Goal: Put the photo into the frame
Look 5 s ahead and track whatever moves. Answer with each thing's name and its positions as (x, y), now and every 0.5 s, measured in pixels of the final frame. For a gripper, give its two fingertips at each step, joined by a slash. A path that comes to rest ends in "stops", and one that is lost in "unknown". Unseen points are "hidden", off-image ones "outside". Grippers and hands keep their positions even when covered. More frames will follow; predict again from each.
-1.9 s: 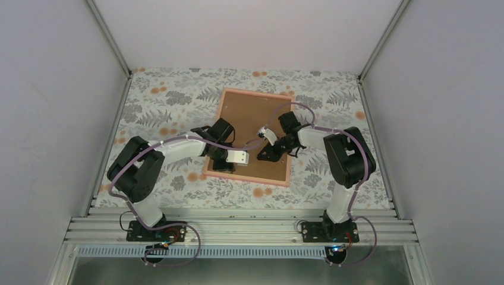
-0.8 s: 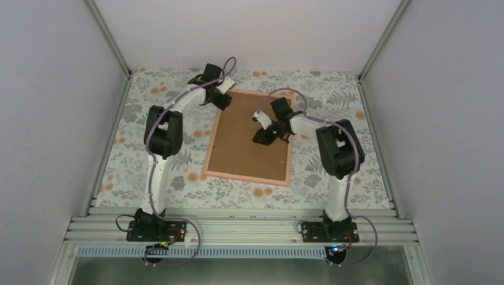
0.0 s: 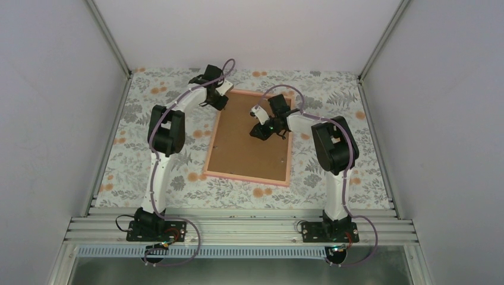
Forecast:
robot's left gripper: (219, 102)/(224, 106) (219, 103)/(223, 107) (214, 109)/(220, 113) (216, 105)/(224, 110) (213, 109)/(220, 114) (212, 111)/(219, 115) (215, 85)/(229, 100) (244, 87)/(253, 104) (253, 94)/(260, 111) (255, 94)/(261, 108) (258, 96)/(261, 104)
robot's right gripper: (251, 134)/(253, 133) (251, 135)/(253, 133) (248, 143)/(250, 141) (248, 142)/(249, 141) (248, 142)/(250, 141) (247, 143)/(249, 141) (250, 131)/(255, 125) (271, 106)/(278, 102) (276, 110)/(283, 107) stops

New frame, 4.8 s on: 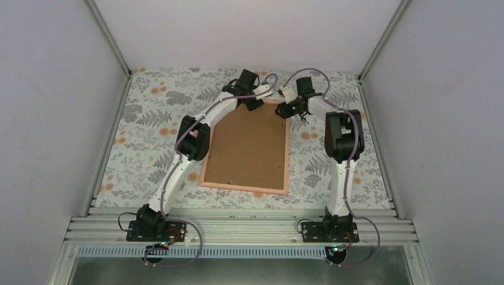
robot's left gripper: (257, 96)/(261, 104) (255, 92)/(262, 104) (250, 71)/(264, 88) (227, 65)/(245, 79) (228, 69)/(245, 83) (228, 69)/(245, 83) (229, 73)/(245, 86) (229, 99)/(241, 116) (268, 127)/(270, 147) (287, 143)/(287, 163) (291, 142)/(291, 161)
robot's right gripper: (277, 113)/(283, 110) (277, 112)/(284, 110) (277, 104)/(292, 102) (280, 117)/(294, 117) (279, 128)/(291, 127) (285, 127)/(289, 127) (284, 127)/(291, 126) (283, 118)/(286, 118) (293, 126)/(302, 125) (307, 155)/(309, 155) (304, 157)/(305, 158)

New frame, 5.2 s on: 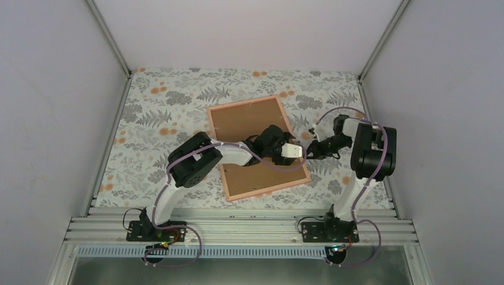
pink picture frame with photo: (256, 145) (256, 145) (256, 145) (244, 146) (235, 146) (236, 144) (241, 136) (240, 128) (240, 124) (240, 121) (242, 116)
robot's left gripper: (295, 139)/(295, 159) (297, 137)/(298, 157) (270, 123)/(274, 143) (243, 149)/(245, 169) (243, 176)/(240, 194) (239, 185)/(238, 193) (238, 177)/(237, 180) (238, 156)/(238, 159) (238, 149)/(237, 152) (242, 144)/(241, 147) (246, 87)/(251, 111)
robot's right gripper: (303, 158)/(304, 158) (303, 157)/(304, 158) (303, 156)/(304, 156) (288, 157)/(290, 158) (275, 154)/(277, 155) (286, 130)/(292, 128) (300, 108)/(317, 95) (301, 138)/(311, 112) (296, 154)/(298, 128) (279, 147)/(279, 133) (280, 135)/(280, 130)

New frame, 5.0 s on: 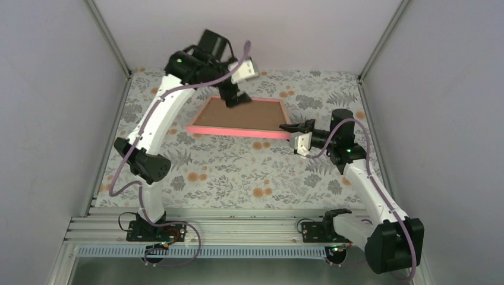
pink picture frame with photo: (242, 116) (245, 120) (248, 124) (252, 128) (262, 128) (276, 128) (276, 128) (277, 128) (278, 129) (271, 134) (272, 140)
robot's left gripper: (243, 75)/(250, 101) outside/(216, 8) outside/(212, 6) (211, 52)/(230, 72) (213, 66)/(231, 85) (212, 64)/(230, 81) (208, 68)/(226, 84) (206, 102)/(215, 110) (216, 123)/(221, 132) (232, 156)/(233, 168) (234, 134)/(237, 148)
robot's right gripper: (280, 133)/(280, 128) (283, 94)/(285, 89) (304, 99)/(304, 100) (302, 109)/(303, 111) (307, 101)/(313, 113) (328, 101)/(344, 108) (327, 108)/(345, 109) (322, 133)/(334, 138) (318, 126)/(329, 134) (286, 108)/(297, 109) (304, 98)/(317, 95)

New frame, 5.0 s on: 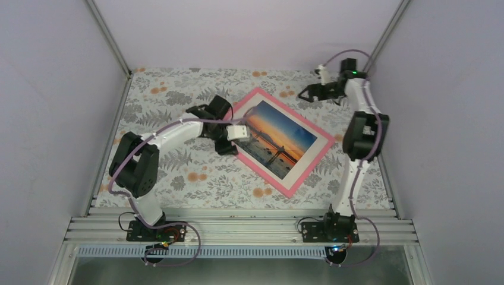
pink picture frame with photo: (272, 140) (272, 140) (272, 140) (268, 140) (259, 145) (251, 146) (247, 146) stops
robot's left gripper: (235, 140)/(237, 154) (217, 99)/(224, 108) (222, 92)/(227, 99) (219, 111)/(223, 117) (201, 142)/(204, 148) (190, 140)/(195, 145) (189, 132)/(194, 138) (189, 134)/(194, 140) (188, 136)/(193, 141) (182, 131)/(190, 139) (154, 62)/(174, 77)
robot's right gripper: (298, 96)/(311, 94) (324, 147)/(335, 146) (334, 159)/(337, 159) (325, 153)/(328, 153) (311, 136)/(314, 135) (301, 139)/(304, 138) (301, 146)/(304, 145) (300, 145)/(303, 144) (300, 144)/(303, 144) (296, 142)/(304, 142) (321, 104)/(337, 101)

